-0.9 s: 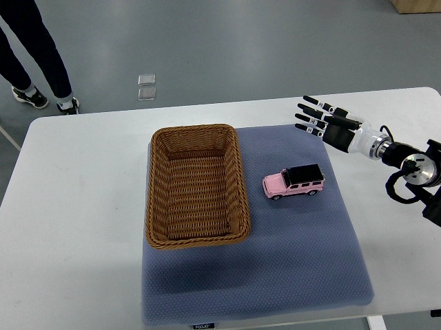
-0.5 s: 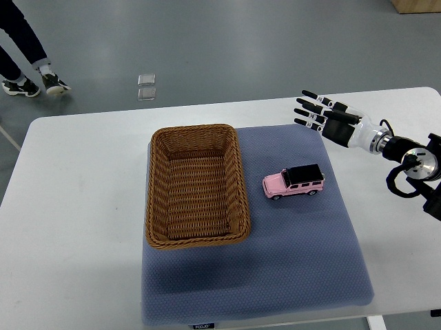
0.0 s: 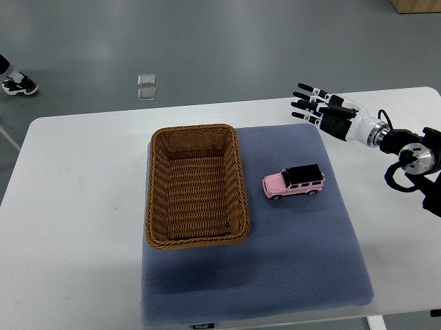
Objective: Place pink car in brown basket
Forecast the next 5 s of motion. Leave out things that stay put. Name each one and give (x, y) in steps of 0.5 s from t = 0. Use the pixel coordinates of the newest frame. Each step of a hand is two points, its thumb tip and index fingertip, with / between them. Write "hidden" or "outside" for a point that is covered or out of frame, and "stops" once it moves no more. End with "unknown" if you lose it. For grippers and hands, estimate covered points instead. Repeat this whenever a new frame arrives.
pink toy car: (294, 182) (294, 182) (294, 182) (294, 182) (294, 182) (294, 182) (291, 172) (288, 163) (259, 135) (212, 136) (194, 158)
black and white robot hand: (319, 109)/(298, 85) (297, 119)/(289, 85) (302, 142)/(281, 108) (313, 169)/(274, 137) (305, 186)/(272, 149) (307, 191)/(274, 154) (303, 181)/(277, 150) (300, 171)/(281, 146) (271, 144)/(255, 119) (224, 145)/(208, 120) (208, 165)/(190, 140)

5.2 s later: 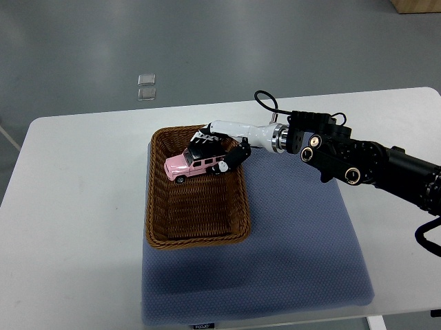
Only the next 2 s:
pink toy car: (196, 164) (196, 180) stops
black and white robot hand: (209, 171)/(191, 145) (218, 147)/(203, 101) (271, 110)/(256, 84) (288, 110)/(272, 88) (298, 111)/(283, 90)

